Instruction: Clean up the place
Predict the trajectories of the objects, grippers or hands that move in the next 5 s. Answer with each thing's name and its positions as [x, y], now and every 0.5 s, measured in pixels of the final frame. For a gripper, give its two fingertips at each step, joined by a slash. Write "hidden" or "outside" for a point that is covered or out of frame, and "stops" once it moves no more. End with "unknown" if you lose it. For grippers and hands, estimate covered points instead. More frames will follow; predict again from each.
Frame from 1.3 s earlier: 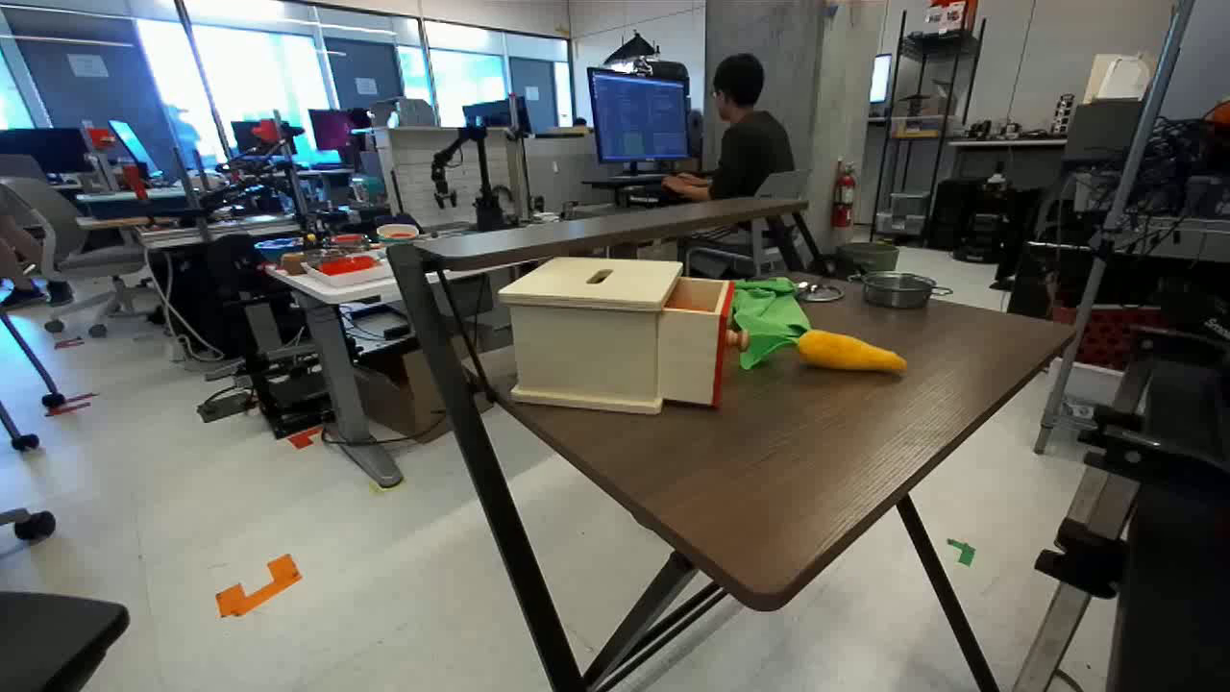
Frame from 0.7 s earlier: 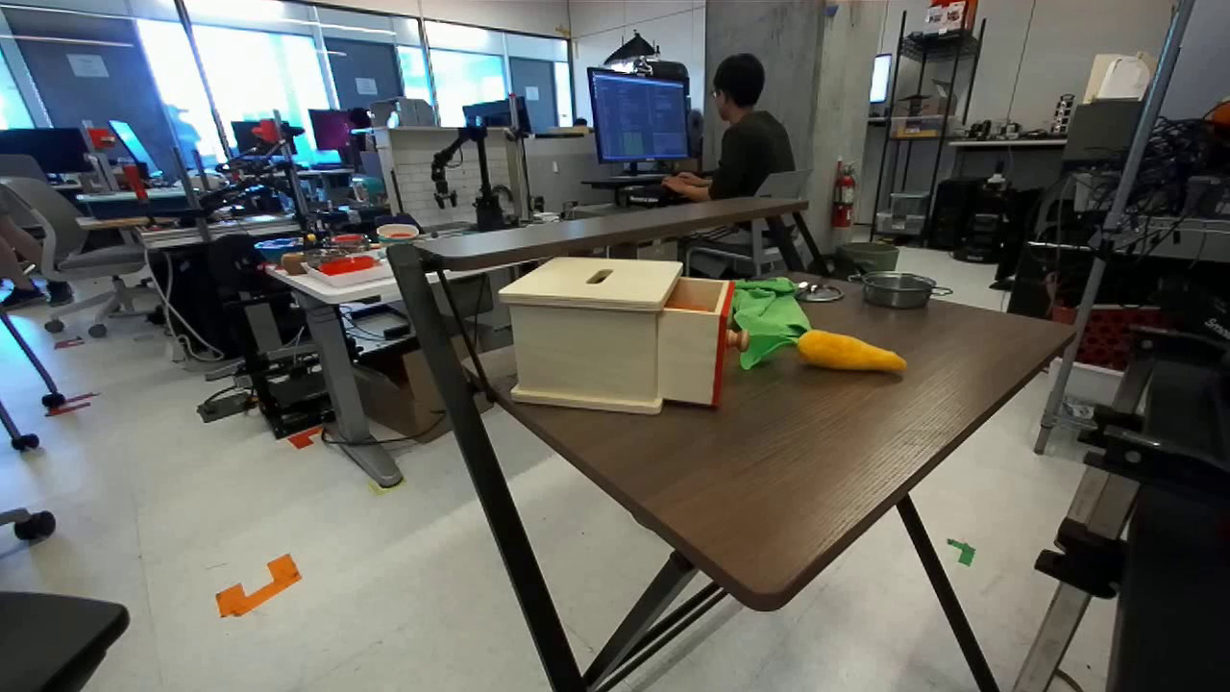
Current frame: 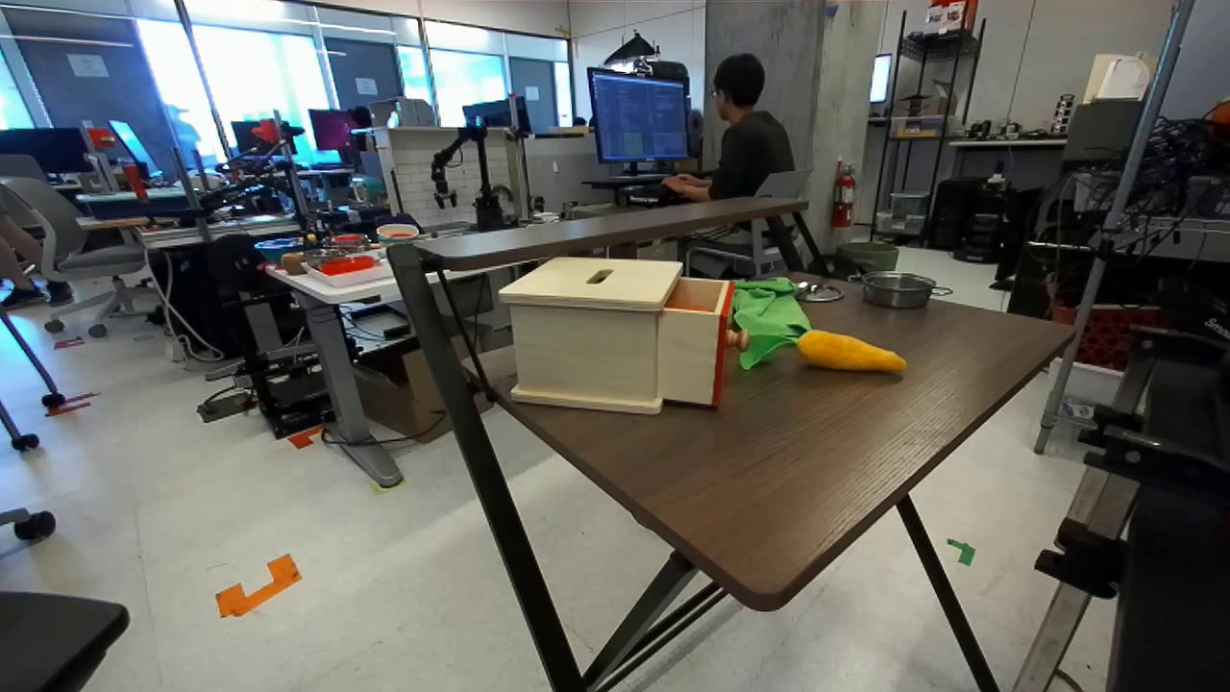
gripper: outside outside [1073, 37]/[1057, 36] [945, 157]/[916, 163] [876, 229]/[845, 238] [839, 278]/[808, 291] [814, 307]/[784, 324] [796, 322]/[769, 342] [785, 343]/[769, 357] stops

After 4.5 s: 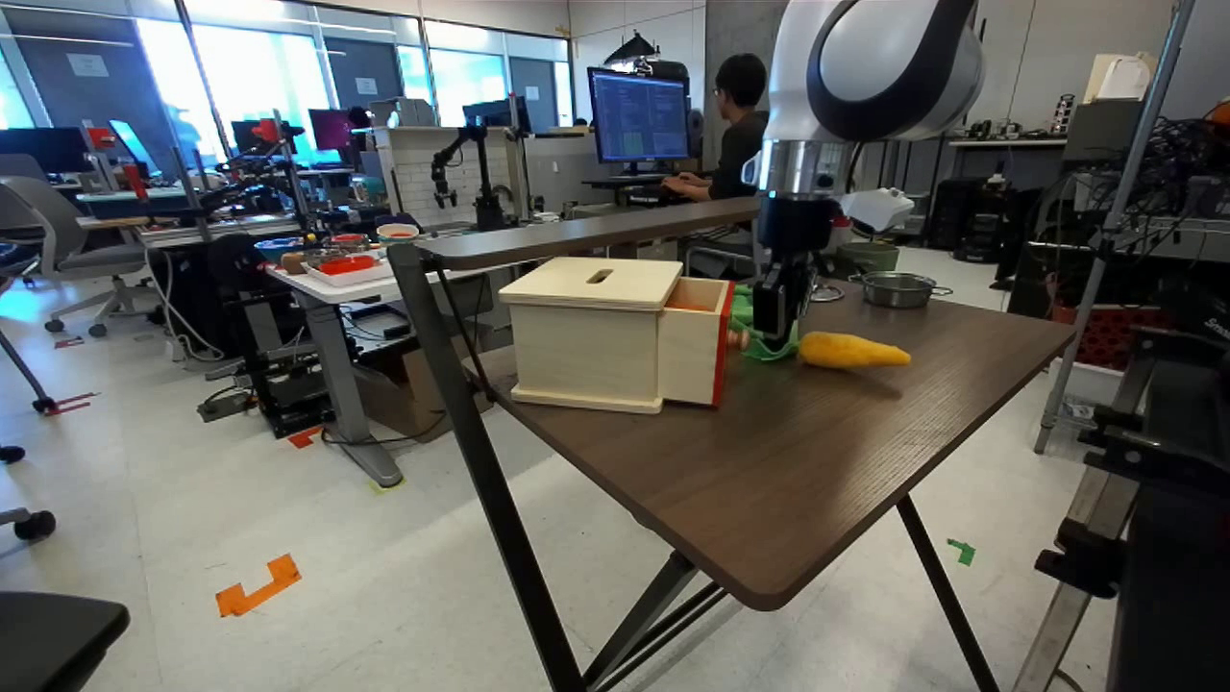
green cloth: [763, 317] [767, 298] [771, 279] [791, 270] [806, 285] [807, 297] [807, 298] [806, 299] [791, 295] stops
gripper: [777, 351]/[774, 354] [779, 350]/[776, 353] [783, 278]/[780, 280] [824, 219]/[820, 219] [849, 260]/[846, 261] [846, 269]/[845, 269] [849, 255]/[851, 256] [840, 275]/[843, 277] [795, 268]/[800, 270] [793, 290]/[798, 293] [789, 289]/[811, 300]

